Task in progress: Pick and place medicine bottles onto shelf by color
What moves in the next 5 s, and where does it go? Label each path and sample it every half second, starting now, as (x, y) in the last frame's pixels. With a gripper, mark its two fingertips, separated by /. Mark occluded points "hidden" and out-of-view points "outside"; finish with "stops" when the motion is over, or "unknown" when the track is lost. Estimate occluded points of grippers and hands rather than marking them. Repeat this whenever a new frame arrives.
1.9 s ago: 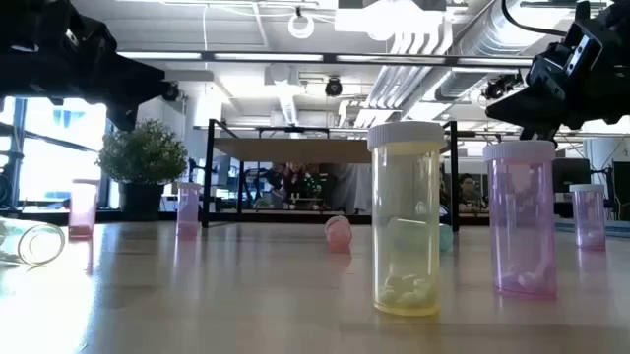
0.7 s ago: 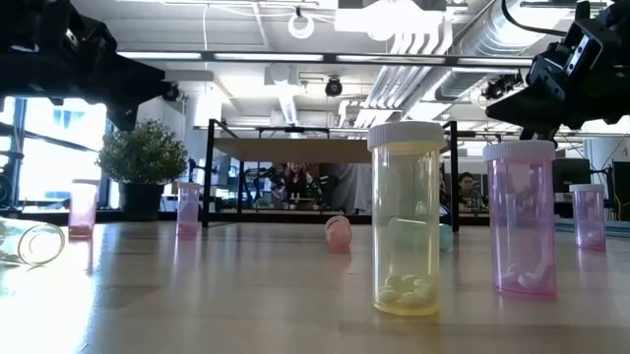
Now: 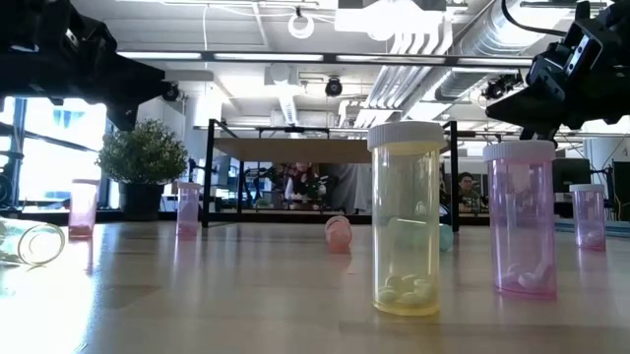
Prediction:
purple medicine bottle: (188, 208) (188, 208) (188, 208) (188, 208) (188, 208) (188, 208) (188, 208) (188, 208) (188, 208) (188, 208) (222, 156)
robot's left gripper: (173, 87)/(168, 79) (173, 87)/(168, 78) (173, 85)/(168, 76) (176, 98)/(172, 85) (175, 57)/(167, 33) (189, 60)/(184, 43) (193, 122)/(187, 111) (199, 164)/(194, 157) (196, 187)/(194, 185) (198, 199)/(198, 199) (198, 199)/(198, 199)

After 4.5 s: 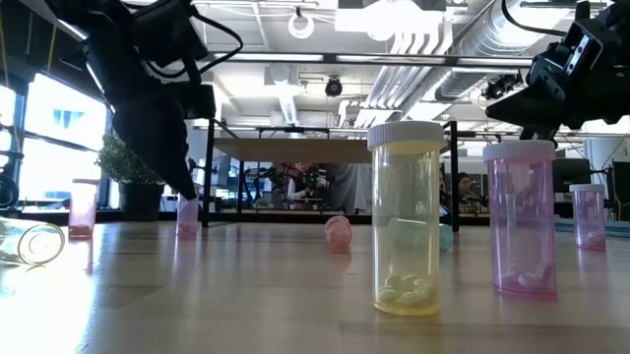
purple medicine bottle: (188, 208) (222, 156) (256, 103) (273, 75) (267, 95) (261, 126) (260, 133) stops
robot's left gripper: (198, 199)/(198, 199) (198, 199)/(198, 199) (250, 127)/(252, 121) (272, 55)/(277, 51) (262, 93)/(268, 91) (259, 120)/(266, 119) (258, 126)/(265, 125) (258, 126)/(266, 126) (258, 122)/(270, 122) (270, 81)/(282, 78) (287, 15)/(298, 2)
robot's right gripper: (486, 117)/(486, 117) (486, 117)/(486, 117) (486, 117)/(486, 117) (486, 117)/(486, 117) (486, 117)/(486, 117) (486, 117)/(486, 117) (486, 117)/(486, 117) (485, 117)/(485, 117) (486, 117)/(486, 117) (485, 115)/(485, 115) (482, 93)/(482, 93)

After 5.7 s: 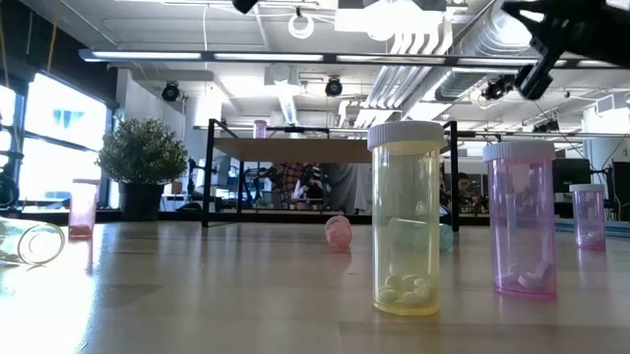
robot's right gripper: (502, 6)/(502, 6) (542, 15)/(542, 15) (618, 31)/(618, 31) outside outside outside outside outside outside outside outside

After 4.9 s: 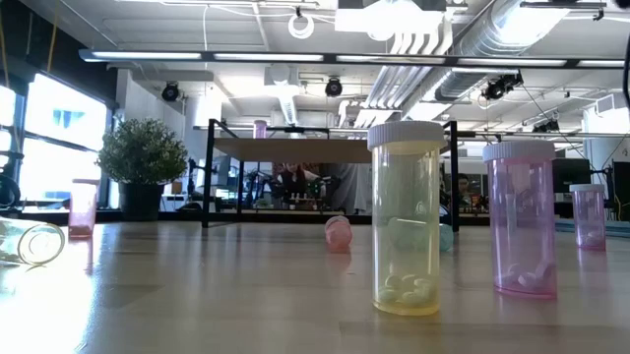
yellow medicine bottle: hidden (440, 30) (406, 49) (410, 83) (400, 109) hidden hidden hidden hidden hidden hidden
robot's left gripper: outside (276, 9)/outside (264, 37)/(273, 24) (259, 45)/(269, 33) (256, 49)/(266, 38) stops
robot's right gripper: outside (467, 2)/(478, 19) (407, 34)/(414, 41) (410, 80)/(417, 84) (400, 98)/(405, 102) (406, 118)/(411, 121) (403, 125)/(408, 128) (402, 126)/(407, 128) (398, 126)/(405, 130) (403, 128)/(410, 131) (406, 127)/(413, 131)

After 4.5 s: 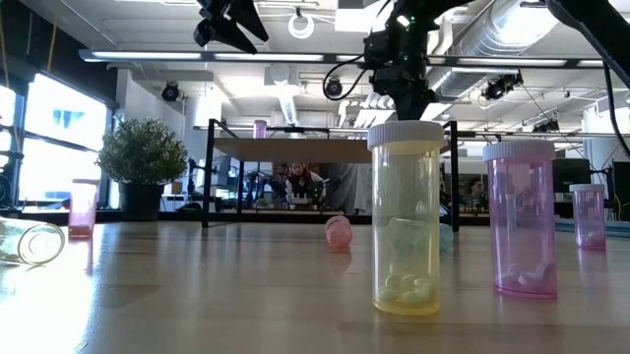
robot's left gripper: (256, 49)/(266, 39) (256, 49)/(266, 39) (256, 49)/(266, 39) (241, 58)/(249, 46) (200, 55)/(204, 36) (138, 30)/outside (34, 26)/outside outside outside outside outside
robot's right gripper: (403, 128)/(410, 131) (406, 127)/(413, 131) (407, 119)/(415, 123) (398, 84)/(406, 92) (389, 64)/(398, 74) (388, 49)/(399, 61) (390, 41)/(401, 53) (401, 20)/(408, 35) stops

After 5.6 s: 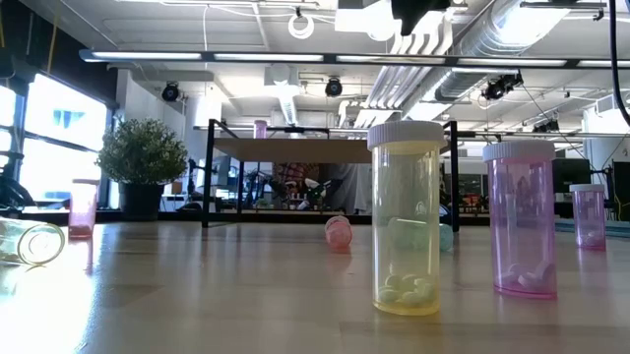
pink medicine bottle: hidden hidden hidden (171, 84) (243, 87) (268, 71) (277, 90) (286, 110) (295, 130) stops
robot's left gripper: outside outside outside (189, 85)/(186, 76) (243, 75)/(245, 71) (266, 59)/(270, 57) (290, 78)/(294, 75) (296, 111)/(300, 109) (295, 122)/(298, 121) stops
robot's right gripper: (400, 22)/(407, 35) (400, 22)/(407, 35) (398, 25)/(406, 38) (400, 30)/(408, 39) (401, 54)/(409, 59) (404, 66)/(414, 69) stops

